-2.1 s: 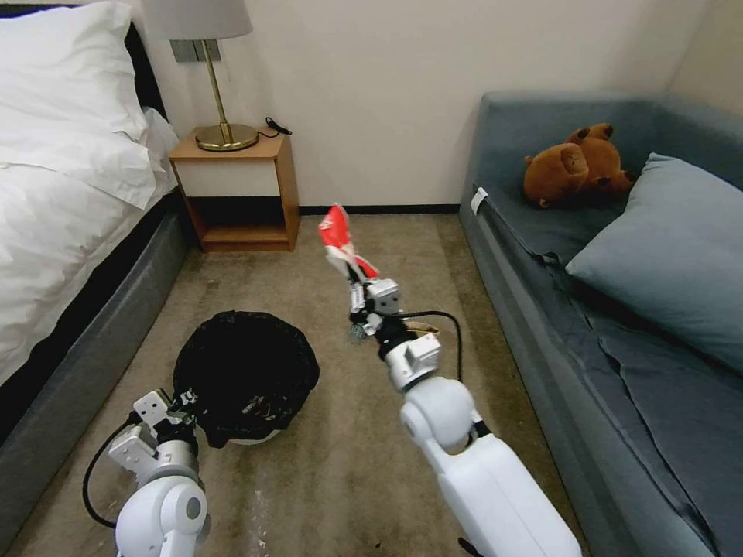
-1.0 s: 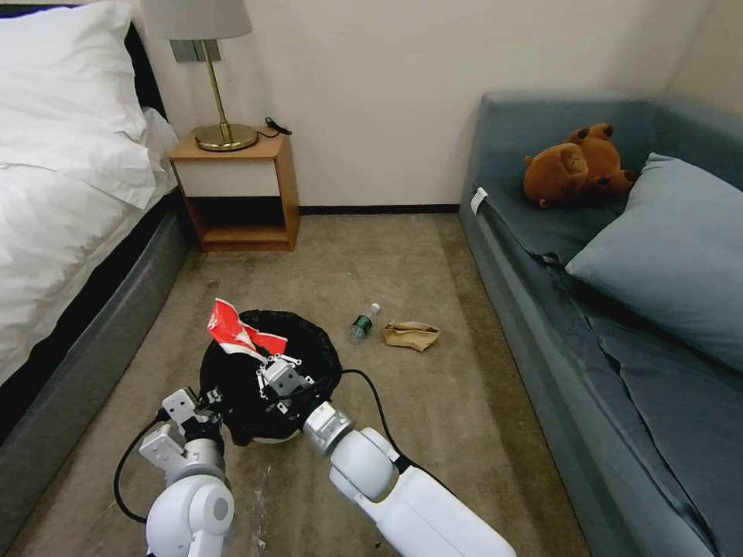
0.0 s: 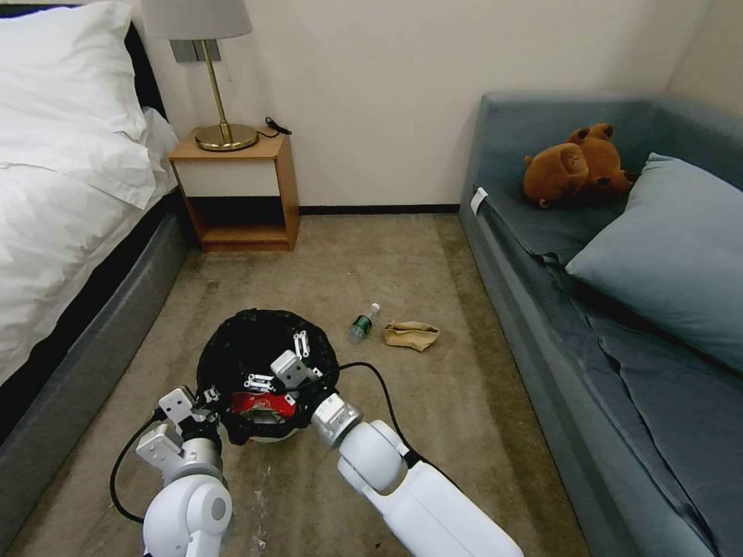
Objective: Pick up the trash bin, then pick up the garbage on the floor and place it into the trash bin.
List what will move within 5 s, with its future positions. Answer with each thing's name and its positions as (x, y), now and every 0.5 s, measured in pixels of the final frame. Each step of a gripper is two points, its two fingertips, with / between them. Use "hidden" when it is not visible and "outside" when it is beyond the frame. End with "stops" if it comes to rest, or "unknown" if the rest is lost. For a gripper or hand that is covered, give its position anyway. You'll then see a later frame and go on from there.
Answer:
trash bin with black liner: (267, 375) (260, 373) (249, 367) (251, 367) (250, 366) (253, 369) stops
red and white wrapper: (262, 406) (258, 403) (247, 396) stops
brown paper bag: (411, 335) (411, 335) (411, 335) (411, 335) (411, 335) (411, 335) (411, 342) (413, 352) (415, 369) (416, 389) (419, 409)
plastic bottle with green label: (363, 324) (363, 324) (363, 324) (363, 324) (363, 324) (363, 324) (362, 330) (363, 340) (363, 355) (363, 374) (362, 392)
robot's left gripper: (209, 383)/(210, 382) (201, 383)/(203, 382) (186, 373)/(188, 372) (192, 373)/(194, 371) (190, 372)/(192, 371) (192, 374)/(194, 373) stops
robot's right gripper: (275, 327)/(238, 359) (312, 278)/(264, 306) (417, 272)/(367, 286) (459, 321)/(410, 329) (464, 326)/(415, 333) (466, 327)/(417, 334) (464, 327)/(416, 335) stops

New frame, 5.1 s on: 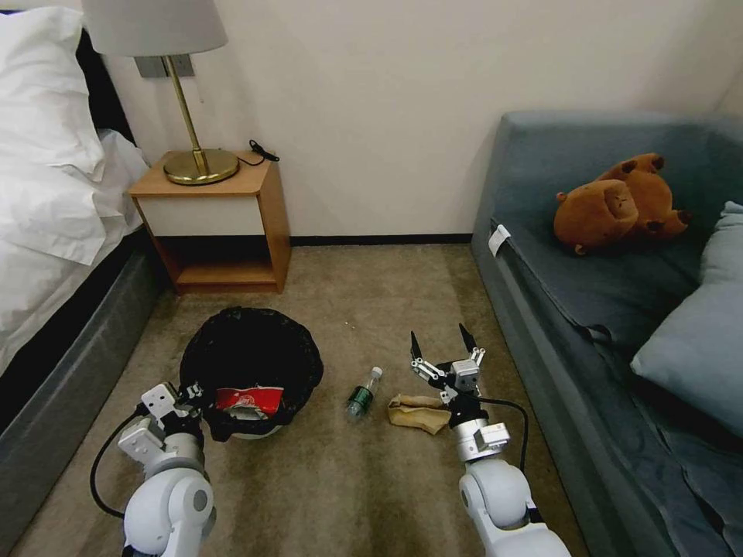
brown paper bag: (420, 413) (423, 433) (425, 446) stops
plastic bottle with green label: (362, 396) (363, 413) (365, 425) stops
robot's right gripper: (460, 328)/(413, 336) (458, 327)/(411, 336) (457, 327)/(411, 335) (460, 324)/(414, 333) (453, 314)/(414, 342) (440, 343)/(417, 381) (454, 385)/(443, 426) (456, 411)/(446, 450) (458, 426)/(447, 465) (459, 427)/(447, 464) (453, 438)/(447, 455)

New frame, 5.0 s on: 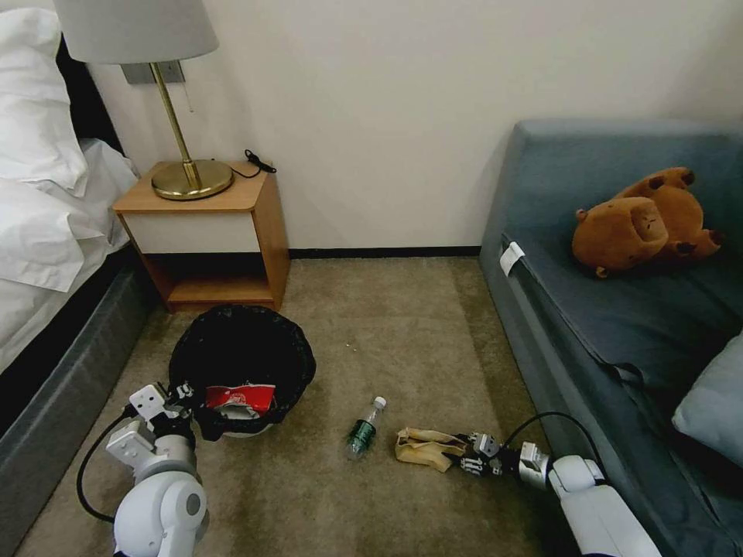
trash bin with black liner: (241, 370) (241, 370) (242, 370) (244, 370) (246, 372) (248, 373) (250, 372) (252, 375) (254, 376) stops
red and white wrapper: (239, 399) (239, 399) (239, 399) (241, 399) (242, 402) (245, 403) (246, 402) (247, 405) (251, 406) (254, 407) hidden
brown paper bag: (430, 448) (438, 434) (440, 423) (438, 367) (406, 308) (339, 268) (269, 289) (244, 321) (237, 337) (231, 363) (258, 391)
robot's left gripper: (180, 379)/(182, 378) (179, 378)/(181, 377) (180, 378)/(182, 377) (182, 378)/(184, 377) (184, 379)/(186, 378) (186, 380)/(188, 379) (189, 379)/(191, 378) (191, 382)/(193, 381) (195, 383)/(196, 382) stops
robot's right gripper: (453, 438)/(447, 455) (453, 446)/(453, 447) (455, 440)/(455, 440) (446, 379)/(446, 379) (417, 326)/(417, 326) (357, 287)/(356, 287) (291, 310)/(291, 310) (267, 343)/(267, 343) (261, 358)/(261, 358) (262, 366)/(257, 376) (278, 349)/(256, 388)

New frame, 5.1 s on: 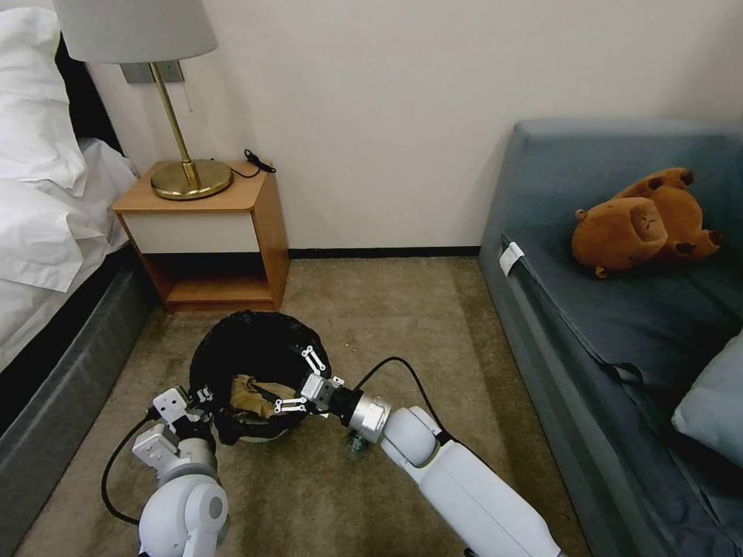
robot's right gripper: (280, 345)/(256, 388) (296, 317)/(262, 361) (340, 287)/(299, 320) (403, 271)/(358, 291) (427, 290)/(380, 306) (415, 324)/(371, 342) (406, 343)/(367, 367) (392, 349)/(366, 383) (387, 361)/(381, 398) (371, 372)/(387, 400) (363, 392)/(388, 414)

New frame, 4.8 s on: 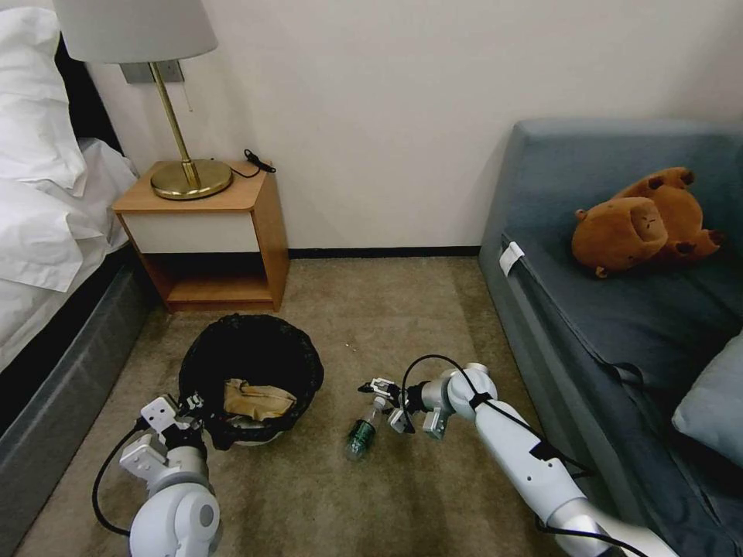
plastic bottle with green label: (363, 429) (363, 429) (363, 429) (363, 429) (363, 429) (362, 427) (361, 426) (364, 416) (371, 387) (379, 343) (386, 300)
robot's right gripper: (361, 387)/(384, 410) (364, 401)/(391, 422) (349, 411)/(377, 430) (353, 424)/(382, 442) (348, 420)/(377, 437) (344, 422)/(368, 437) (352, 429)/(360, 435) (355, 428)/(360, 431) (363, 397)/(367, 401) (370, 347)/(372, 352) (382, 295)/(379, 301)

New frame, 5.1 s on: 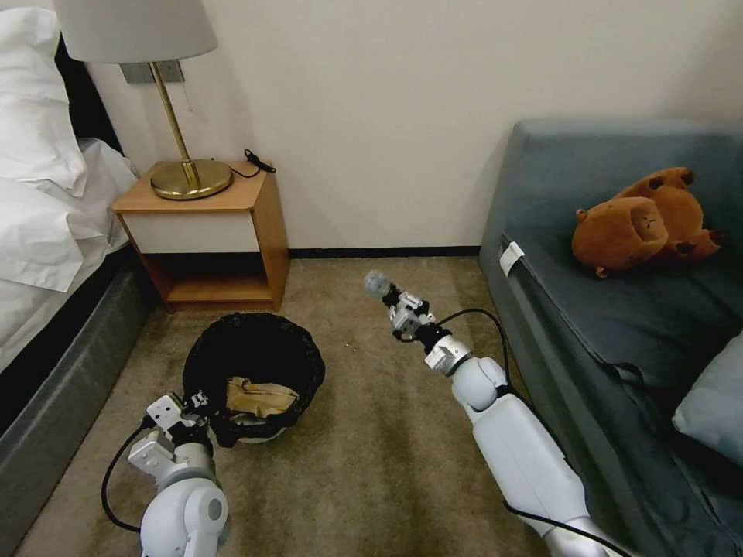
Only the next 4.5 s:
trash bin with black liner: (253, 377) (259, 379) (264, 378) (269, 376) (275, 376) (276, 376) (276, 377) (275, 376) (274, 374) (270, 368)
brown paper bag: (260, 397) (266, 398) (271, 398) (275, 397) (280, 396) (279, 398) (276, 402) (275, 404) (273, 401) (269, 395)
plastic bottle with green label: (387, 295) (375, 268) (323, 276) (272, 309) (264, 328) (269, 352) (275, 384) (276, 388) (274, 385) (271, 378)
robot's left gripper: (194, 388)/(196, 387) (201, 388)/(203, 387) (206, 387)/(208, 386) (211, 385)/(213, 384) (218, 383)/(220, 382) (218, 383)/(220, 381) (217, 384)/(219, 383) (218, 384)/(220, 382) (216, 383)/(218, 382) (211, 376)/(213, 375)
robot's right gripper: (384, 290)/(380, 295) (374, 260)/(367, 263) (326, 267)/(318, 270) (275, 302)/(266, 306) (266, 322)/(258, 326) (273, 321)/(254, 333) (285, 319)/(239, 348) (288, 316)/(239, 349) (325, 276)/(275, 299) (375, 273)/(326, 289)

